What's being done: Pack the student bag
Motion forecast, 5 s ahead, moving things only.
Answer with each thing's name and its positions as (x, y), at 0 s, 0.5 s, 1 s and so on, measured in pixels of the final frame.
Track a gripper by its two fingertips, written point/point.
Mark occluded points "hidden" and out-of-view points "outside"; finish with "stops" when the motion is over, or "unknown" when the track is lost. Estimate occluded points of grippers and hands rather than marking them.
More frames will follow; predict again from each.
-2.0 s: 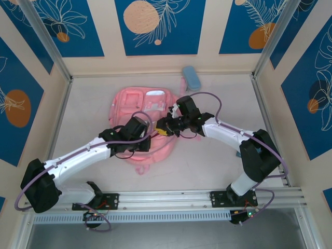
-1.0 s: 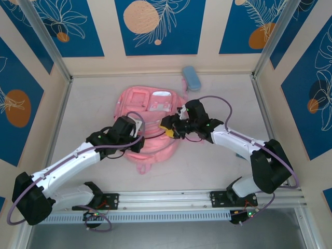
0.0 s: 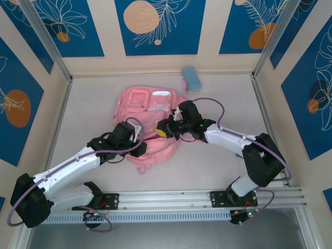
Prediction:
pink backpack: (149, 123) (149, 123) (154, 123) (160, 122) (160, 122) (160, 122) (159, 121) (158, 121) (156, 122) (157, 122) (163, 122)
robot's left gripper: (140, 146)/(145, 147) (142, 146)/(143, 146) (140, 145)/(140, 145) (133, 146)/(136, 146) (145, 143)/(152, 145) (148, 142)/(153, 144) (151, 143)/(151, 143) (156, 145)/(156, 145) (144, 148)/(144, 148) (131, 146)/(131, 146) (129, 139)/(129, 139)
robot's right gripper: (155, 129)/(157, 131) (155, 129)/(157, 131) (160, 129)/(161, 131) (168, 127)/(169, 129) (166, 127)/(167, 128) (165, 127)/(166, 128) (164, 127)/(165, 128) (161, 129)/(162, 131) (165, 130)/(166, 131) (167, 130)/(168, 131) (172, 128)/(173, 129)

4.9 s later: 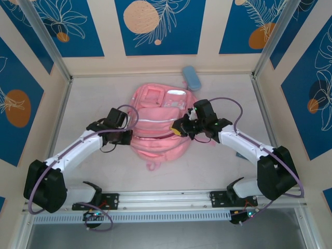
pink backpack: (162, 122) (167, 123) (167, 124) (167, 125) (168, 126) (168, 126) (168, 126) (166, 126) (156, 126) (144, 126) (144, 126)
robot's left gripper: (128, 139)/(128, 139) (141, 142)/(141, 142) (138, 143)/(138, 143) (132, 138)/(132, 138) (138, 143)/(144, 145) (144, 143)/(146, 144) (139, 141)/(139, 141) (136, 132)/(136, 132) (122, 131)/(122, 131) (91, 140)/(106, 135) (89, 135)/(109, 129)
robot's right gripper: (172, 128)/(173, 129) (168, 125)/(174, 133) (169, 129)/(170, 131) (172, 130)/(173, 131) (170, 124)/(171, 126) (170, 123)/(171, 125) (172, 125)/(173, 127) (173, 125)/(174, 127) (163, 125)/(164, 126) (155, 124)/(165, 129) (186, 100)/(200, 106)

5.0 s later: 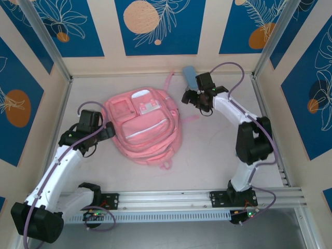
light blue pencil case: (191, 78) (191, 78) (190, 78) (184, 80) (187, 79) (188, 79) (187, 79) (186, 85) (192, 113) (196, 129) (196, 131)
robot's left gripper: (89, 135)/(109, 129) (94, 132)/(113, 126) (95, 132)/(114, 126) (96, 132)/(115, 126) (96, 132)/(115, 126) (97, 132)/(116, 126) (97, 132)/(116, 126) (97, 132)/(116, 126) (101, 132)/(119, 127) (105, 130)/(123, 125) (110, 130)/(128, 126)
robot's right gripper: (186, 101)/(200, 106) (194, 82)/(202, 89) (193, 83)/(199, 89) (197, 85)/(197, 86) (192, 89)/(196, 92) (183, 89)/(190, 92) (185, 91)/(190, 93) (188, 95)/(189, 95) (198, 126)/(198, 126) (194, 142)/(207, 146) (193, 140)/(211, 138)

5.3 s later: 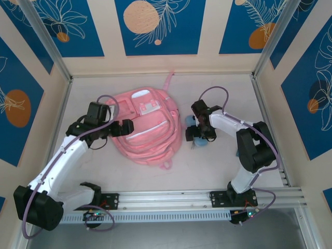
pink backpack: (144, 126) (144, 126) (144, 126) (144, 126) (144, 126) (144, 125) (146, 124) (151, 123) stops
light blue pencil case: (196, 131) (200, 127) (206, 123) (209, 121) (209, 121) (202, 121) (186, 122) (164, 123) (157, 122) hidden hidden
robot's left gripper: (114, 130)/(131, 127) (132, 129)/(148, 132) (147, 132)/(156, 139) (146, 133)/(156, 142) (147, 133)/(154, 140) (148, 127)/(148, 127) (148, 112)/(148, 112) (154, 104)/(154, 104) stops
robot's right gripper: (191, 139)/(207, 137) (197, 136)/(206, 136) (204, 130)/(212, 131) (204, 129)/(211, 130) (203, 130)/(211, 131) (200, 129)/(207, 130) (177, 133)/(182, 134) (158, 128)/(163, 131) (150, 119)/(159, 125) (152, 123)/(158, 127) (154, 120)/(160, 125)

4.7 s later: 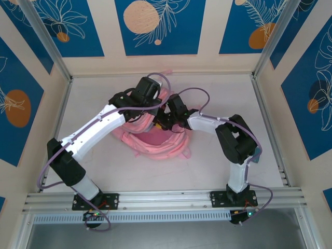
pink backpack: (152, 123) (152, 123) (158, 119) stops
robot's left gripper: (153, 102)/(153, 102) (157, 104)/(157, 104) (172, 104)/(180, 107) (144, 121)/(158, 124) (141, 138)/(148, 140) (143, 140)/(147, 141) (146, 142)/(149, 143) (145, 140)/(149, 143) (145, 140)/(146, 140) (149, 143)/(149, 143) (156, 145)/(156, 146)
robot's right gripper: (149, 120)/(155, 124) (164, 122)/(171, 127) (196, 126)/(206, 134) (183, 127)/(197, 133) (176, 128)/(191, 134) (174, 130)/(186, 135) (171, 130)/(182, 135) (168, 130)/(179, 134) (167, 131)/(178, 134) (167, 133)/(176, 136) (166, 134)/(175, 137)

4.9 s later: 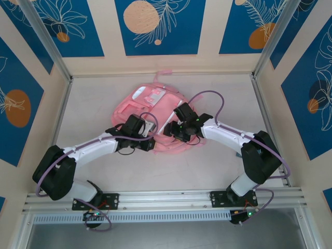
robot's left gripper: (154, 145)/(154, 145) (149, 144)/(157, 147) (131, 134)/(142, 131) (120, 133)/(133, 127) (120, 133)/(133, 127) (121, 134)/(135, 127) (123, 134)/(136, 127) (139, 135)/(147, 130) (144, 133)/(145, 132) (142, 134)/(142, 134) (147, 131)/(148, 131)
robot's right gripper: (166, 134)/(175, 137) (168, 132)/(178, 136) (158, 139)/(169, 138) (149, 146)/(157, 145) (153, 146)/(160, 146) (155, 145)/(159, 145) (157, 144)/(157, 144) (153, 143)/(154, 142) (155, 143)/(156, 143) (175, 141)/(176, 141) (157, 143)/(165, 142)

